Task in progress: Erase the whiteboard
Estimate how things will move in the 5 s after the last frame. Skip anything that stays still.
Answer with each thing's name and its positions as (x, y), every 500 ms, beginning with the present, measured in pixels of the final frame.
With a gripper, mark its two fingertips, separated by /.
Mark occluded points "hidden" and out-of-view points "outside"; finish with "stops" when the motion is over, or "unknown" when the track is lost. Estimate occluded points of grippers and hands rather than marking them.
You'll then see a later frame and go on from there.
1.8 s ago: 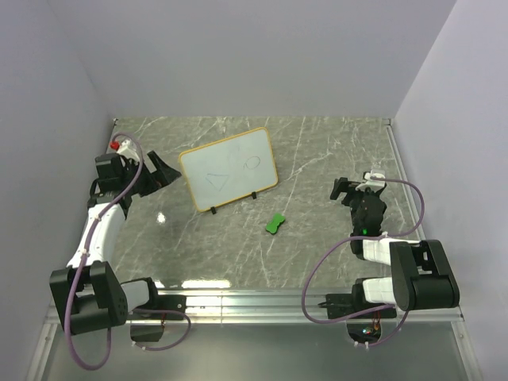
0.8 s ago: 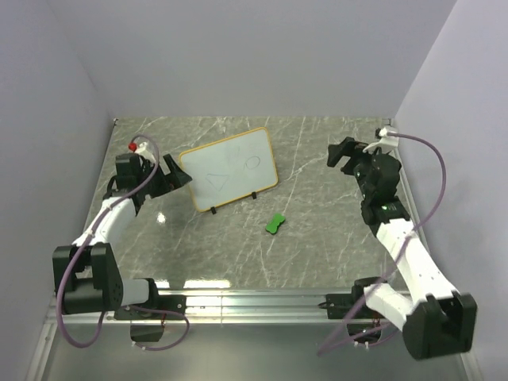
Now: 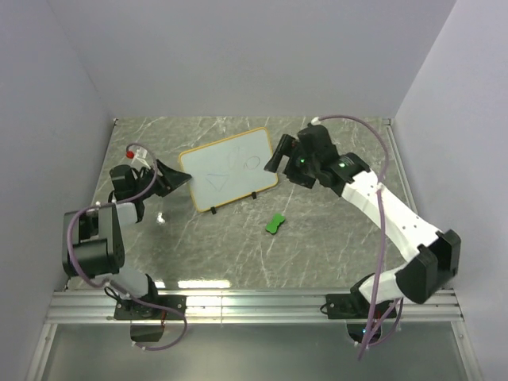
yellow-framed whiteboard: (230, 169) (230, 169) (232, 170) (233, 171) (233, 172) (233, 172) (232, 170) (229, 168) (226, 166) (225, 166) (220, 165)
green and black eraser: (275, 224) (275, 224) (275, 224) (275, 224) (274, 223) (273, 223) (271, 217) (247, 194) (216, 170) (221, 186) (230, 180)
robot's left gripper: (183, 181)/(190, 176) (190, 179)/(193, 176) (198, 187)/(201, 185) (201, 195)/(204, 193) (203, 205)/(206, 203) stops
robot's right gripper: (267, 167)/(291, 178) (266, 181)/(291, 190) (261, 201)/(285, 207) (273, 223)/(295, 230) (263, 212)/(283, 221) (264, 218)/(282, 226) (273, 220)/(273, 220) (239, 179)/(239, 179) (215, 172)/(215, 172) (227, 198)/(227, 198) (225, 180)/(225, 180)

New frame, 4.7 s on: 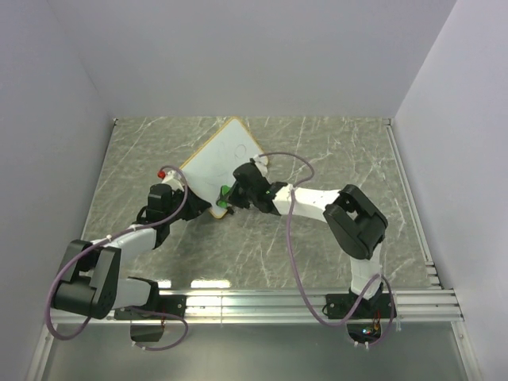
yellow-framed whiteboard: (225, 166) (215, 164) (214, 164) (213, 164) (213, 164) (212, 163) (212, 163) (212, 163) (210, 165) (205, 168) (202, 173)
green and black eraser: (224, 196) (235, 167) (225, 174) (212, 184) (217, 169) (217, 168) (203, 184) (213, 177) (223, 178) (222, 189) (220, 201)
robot's left gripper: (208, 205)/(210, 205) (209, 207)/(210, 206) (209, 207)/(211, 207) (208, 207)/(210, 207) (209, 207)/(211, 206) (210, 207)/(211, 206) (210, 207)/(211, 206) (210, 207)/(212, 206) (213, 206)/(214, 205) (223, 217)/(223, 217) (212, 218)/(231, 216)
robot's right gripper: (225, 198)/(225, 198) (237, 170)/(237, 170) (223, 184)/(223, 184) (213, 193)/(213, 193) (221, 171)/(221, 171) (219, 172)/(219, 172) (205, 188)/(205, 188) (211, 182)/(211, 182) (229, 171)/(229, 171) (230, 168)/(230, 168) (218, 208)/(218, 208)

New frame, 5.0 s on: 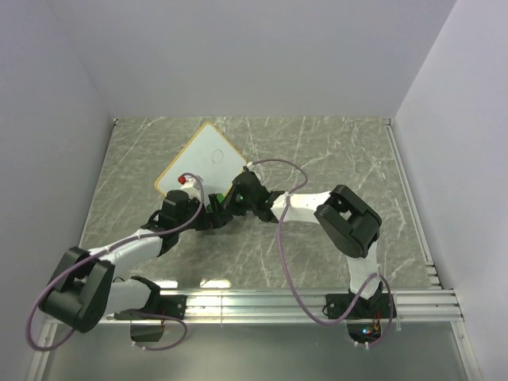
yellow-framed whiteboard: (202, 173) (202, 175) (202, 175) (202, 175) (202, 175) (203, 175) (207, 169) (209, 168) stops
green and black eraser: (220, 201) (220, 200) (239, 183) (236, 177) (231, 157) (219, 150) (205, 152) (210, 154) (226, 170) (233, 173) (235, 173)
robot's left gripper: (212, 218)/(231, 216) (191, 212)/(214, 207) (166, 202)/(191, 192) (152, 201)/(171, 190) (167, 197)/(179, 189) (180, 196)/(187, 191) (191, 187)/(191, 186) (191, 186)/(191, 186) (192, 184)/(192, 184) stops
robot's right gripper: (218, 208)/(218, 208) (219, 209)/(219, 209) (242, 186)/(242, 186) (240, 178)/(240, 178) (235, 160)/(235, 160) (222, 151)/(222, 151) (208, 155)/(208, 155) (209, 158)/(209, 158) (221, 181)/(221, 181) (232, 164)/(255, 164) (231, 169)/(253, 167)

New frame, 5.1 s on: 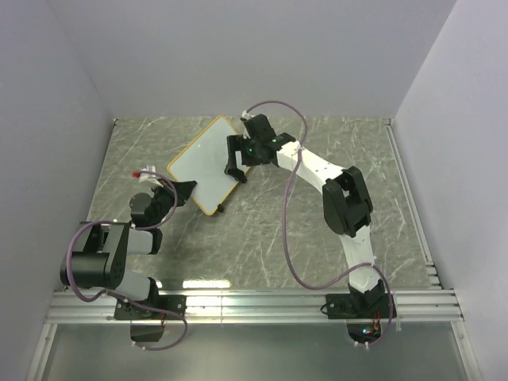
green and black eraser: (235, 173) (236, 172) (237, 174) (261, 200) (264, 198) (264, 198) (263, 199) (256, 200) (231, 203) (285, 216) (275, 227)
robot's right gripper: (229, 166)/(251, 163) (224, 161)/(245, 158) (231, 166)/(231, 166) (257, 187)/(263, 187) (257, 188)/(282, 190) (252, 187)/(274, 190) (261, 195)/(269, 196) (263, 195)/(263, 195) (228, 205)/(228, 205) (289, 208)/(289, 208) (264, 221)/(272, 219)

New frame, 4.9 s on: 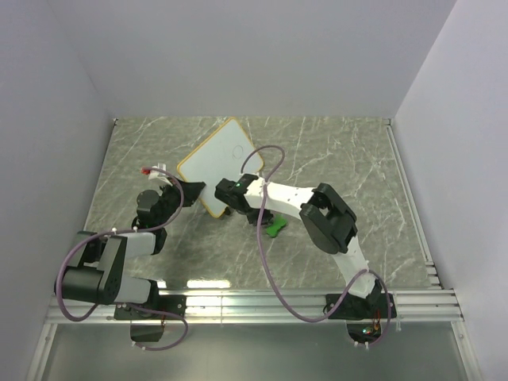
yellow-framed whiteboard: (221, 167) (222, 168) (224, 168) (225, 169) (226, 169) (228, 169) (228, 169) (229, 169) (231, 169) stops
green and black eraser: (275, 227) (275, 227) (275, 227) (275, 227) (274, 227) (273, 227) (269, 225) (254, 178) (240, 147) (233, 132) (227, 162)
robot's left gripper: (203, 184)/(204, 183) (204, 184)/(205, 184) (206, 185)/(206, 184) (207, 185)/(208, 185) (209, 186)/(209, 186) (209, 186)/(210, 186) (210, 186)/(210, 186) (211, 186)/(211, 186) (214, 186)/(214, 186) (217, 187)/(218, 187) (218, 187)/(219, 187)
robot's right gripper: (269, 221)/(272, 220) (261, 220)/(278, 217) (255, 225)/(280, 233) (255, 220)/(278, 232) (270, 219)/(291, 232) (272, 222)/(283, 228) (270, 221)/(276, 224) (255, 171)/(261, 174) (238, 140)/(243, 144) (232, 126)/(235, 130) (227, 156)/(231, 160)

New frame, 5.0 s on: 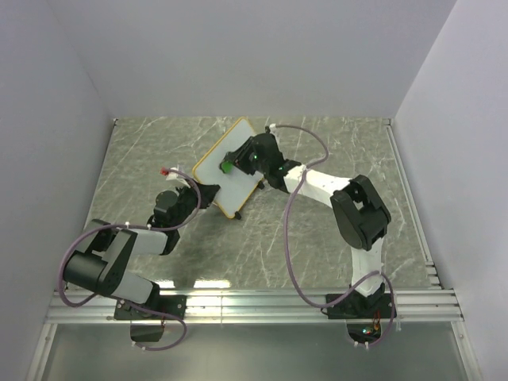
green and black eraser: (227, 164) (233, 174) (247, 149) (241, 167) (243, 163) (248, 145) (251, 160) (246, 150) (246, 160) stops
robot's right gripper: (227, 158)/(231, 162) (233, 167)/(238, 170) (245, 144)/(250, 148) (241, 162)/(245, 166) (244, 153)/(248, 157) (248, 141)/(251, 145) (250, 157)/(253, 161) (244, 146)/(248, 150) (245, 152)/(254, 163) (251, 139)/(268, 151) (249, 152)/(266, 165)

